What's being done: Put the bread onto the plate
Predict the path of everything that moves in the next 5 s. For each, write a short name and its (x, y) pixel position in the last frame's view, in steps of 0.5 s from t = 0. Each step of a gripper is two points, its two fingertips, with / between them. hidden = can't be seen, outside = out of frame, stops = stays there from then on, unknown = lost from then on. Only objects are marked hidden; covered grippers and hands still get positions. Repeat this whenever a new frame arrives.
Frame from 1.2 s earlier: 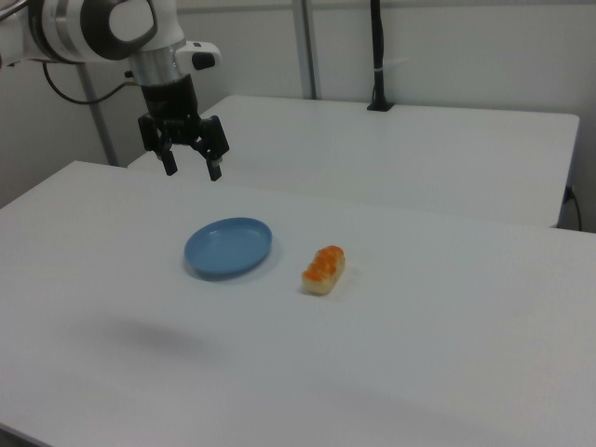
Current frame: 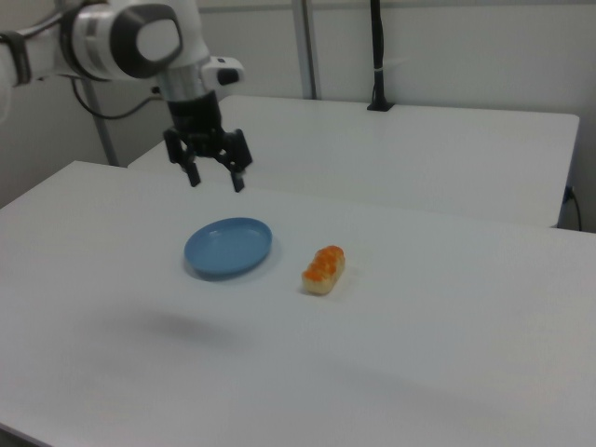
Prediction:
bread roll: (324, 270) (324, 270) (324, 270) (312, 256) (299, 240) (279, 234) (252, 241) (232, 246) stops
gripper: (238, 189)/(198, 185) (290, 222)/(252, 216) (327, 262)/(291, 255) (344, 278)/(312, 271) (335, 259)/(320, 256) (274, 228)/(260, 225) (239, 245)/(224, 242) (252, 243)/(221, 236) (237, 198)/(206, 192) (206, 168)/(173, 162) (201, 174)/(166, 169)

